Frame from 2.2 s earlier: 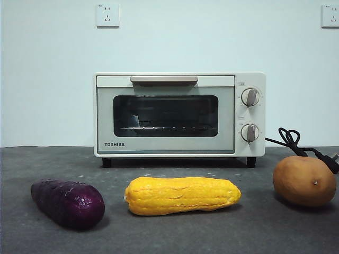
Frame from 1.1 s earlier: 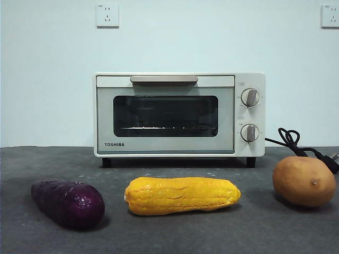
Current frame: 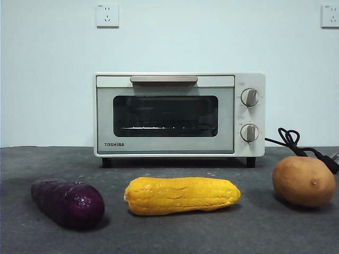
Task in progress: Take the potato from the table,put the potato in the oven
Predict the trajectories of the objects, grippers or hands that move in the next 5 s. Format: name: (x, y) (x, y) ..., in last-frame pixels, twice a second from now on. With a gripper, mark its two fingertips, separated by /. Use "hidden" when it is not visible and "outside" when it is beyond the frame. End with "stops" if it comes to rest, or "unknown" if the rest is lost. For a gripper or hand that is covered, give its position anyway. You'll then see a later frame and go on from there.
brown potato: (305, 181) (305, 181) (305, 181) (305, 181) (305, 181) (305, 181) (305, 181) (305, 181) (304, 181) (301, 169) (278, 117)
oven door with glass window: (165, 114) (165, 114) (165, 114) (165, 114) (165, 120) (164, 140) (163, 158) stops
left black gripper: outside outside (131, 38)/(133, 35) (149, 70)/(151, 68) (159, 93)/(162, 91) (164, 117)/(168, 115) (158, 120)/(161, 117) outside outside outside outside
right black gripper: outside outside outside outside outside outside outside (288, 88)/(338, 96) (270, 157)/(337, 165) (263, 172)/(332, 178) (252, 115)/(304, 121)

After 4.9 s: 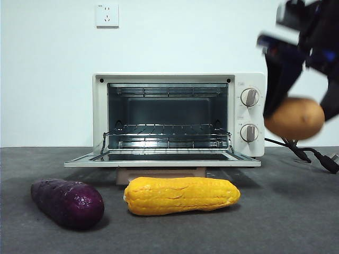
brown potato: (294, 118) (217, 111) (192, 107) (193, 113) stops
oven door with glass window: (163, 158) (163, 158) (163, 158) (163, 158) (163, 158) (163, 158) (163, 158) (163, 158) (163, 158) (164, 157) (165, 149)
left black gripper: outside outside outside outside outside outside outside (65, 89)/(67, 87) (69, 135)/(72, 132) (78, 171)/(81, 168) (89, 167)/(92, 164)
right black gripper: (266, 117)/(322, 121) (195, 105)/(234, 122) (176, 101)/(206, 118) (178, 107)/(207, 124) (176, 92)/(212, 116) (184, 78)/(226, 100) (209, 25)/(259, 50) outside outside outside outside

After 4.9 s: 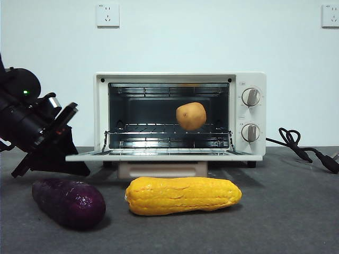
oven door with glass window: (165, 156) (165, 122) (165, 114) stops
left black gripper: (87, 176)/(90, 173) (98, 134)/(100, 131) (102, 97)/(103, 94) (70, 15)/(73, 12) outside outside outside outside outside outside outside

